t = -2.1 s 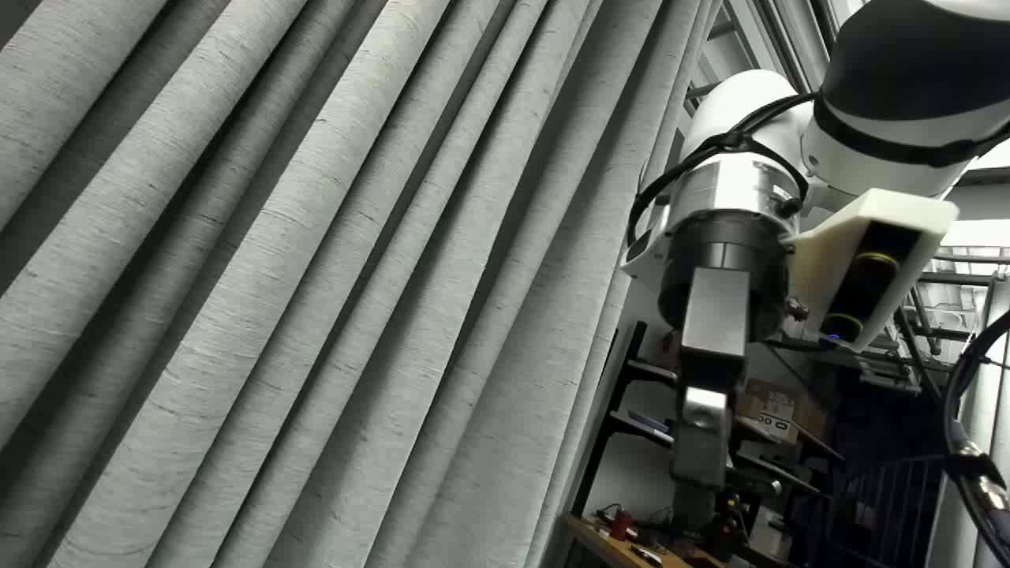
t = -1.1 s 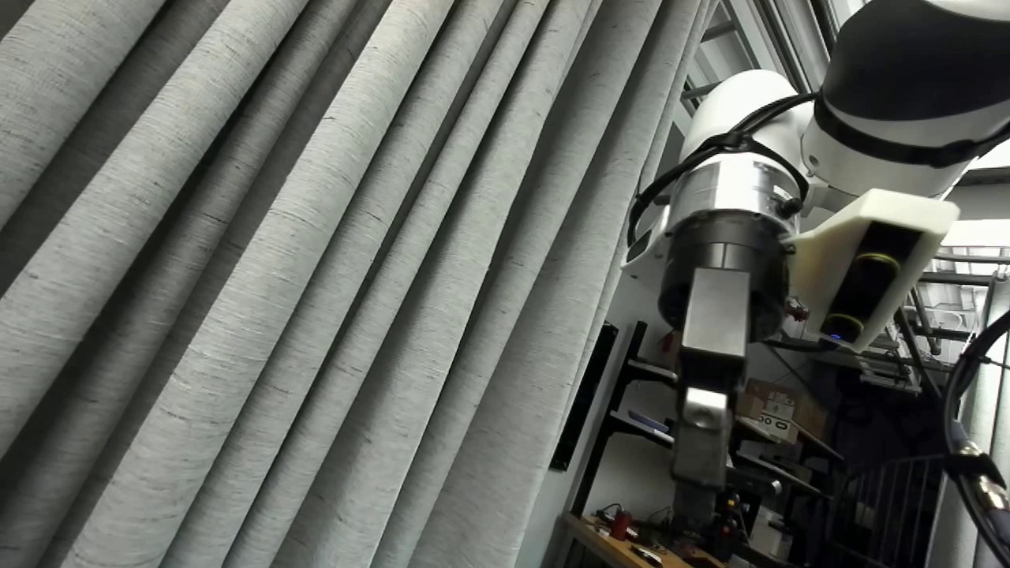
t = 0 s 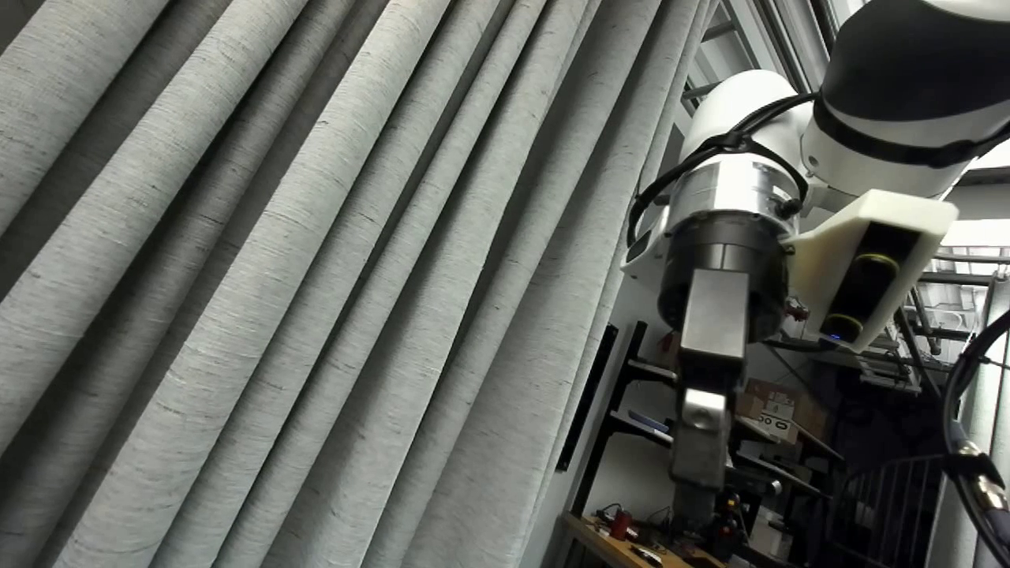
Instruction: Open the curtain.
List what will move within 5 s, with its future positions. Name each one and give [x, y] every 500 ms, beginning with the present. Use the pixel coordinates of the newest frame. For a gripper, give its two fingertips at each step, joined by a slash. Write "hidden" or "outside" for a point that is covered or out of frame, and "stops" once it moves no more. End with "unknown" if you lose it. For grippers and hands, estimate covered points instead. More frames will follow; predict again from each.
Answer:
gripper: [690, 513]/[689, 486] [687, 470]/[675, 446] [724, 417]/[703, 391] [736, 411]/[715, 383] [732, 411]/[709, 383] [709, 375]/[678, 339] [682, 338]/[649, 302] [679, 309]/[645, 273] [681, 307]/[646, 271] [681, 317]/[643, 283] [672, 331]/[634, 300]

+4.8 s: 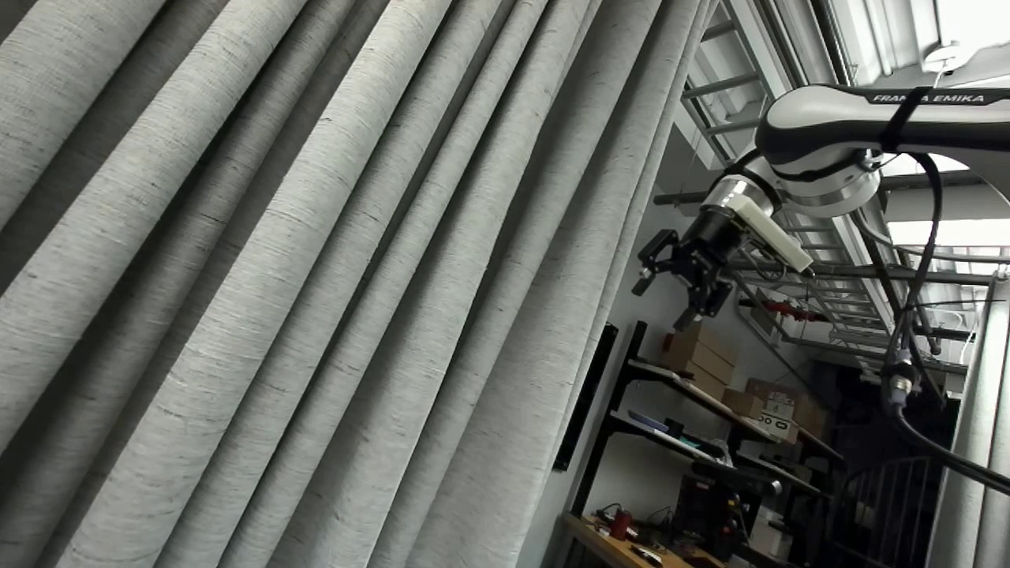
grey curtain: [312, 271] [312, 271] [312, 271] [310, 270] [306, 269] [303, 268] [303, 268] [302, 268] [292, 268] [266, 265] [257, 263]
gripper: [679, 329]/[640, 298] [662, 326]/[627, 298] [656, 310]/[625, 284] [631, 290]/[603, 264] [617, 291]/[589, 266] [610, 285]/[583, 260] [592, 289]/[575, 274] [579, 283]/[578, 282] [555, 271]/[555, 271] [501, 240]/[500, 240] [476, 217]/[476, 216]

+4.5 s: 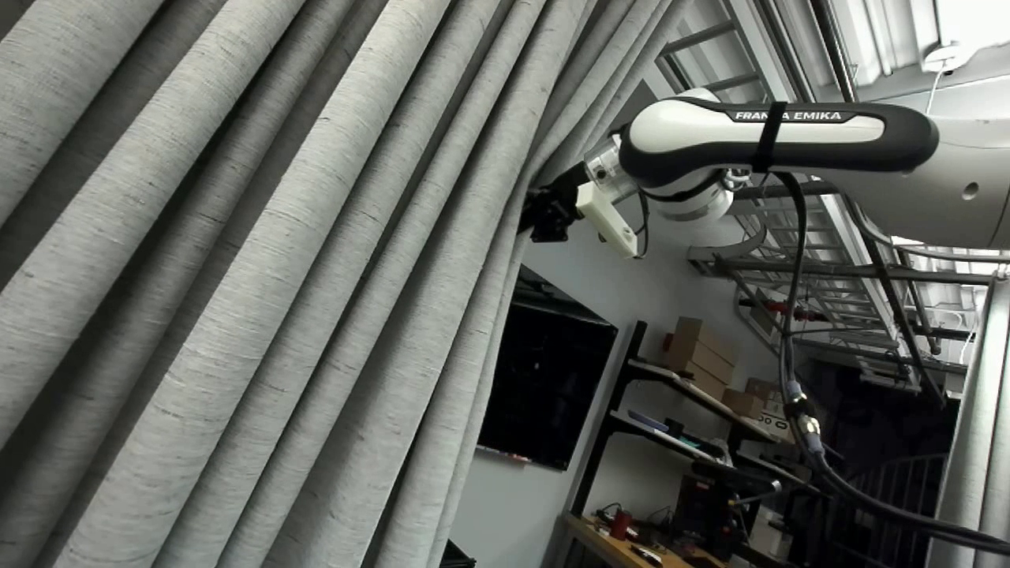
grey curtain: [267, 265] [258, 263] [249, 262] [241, 260] [239, 259] [233, 259] [221, 261] [207, 262] [194, 261] [190, 260] [185, 260]
gripper: [504, 242]/[503, 242] [477, 218]/[477, 218] [465, 199]/[465, 199] [463, 182]/[463, 181] [464, 184]/[464, 183] [456, 180]/[456, 179] [431, 144]/[431, 144] [408, 111]/[408, 111] [392, 80]/[392, 79] stops

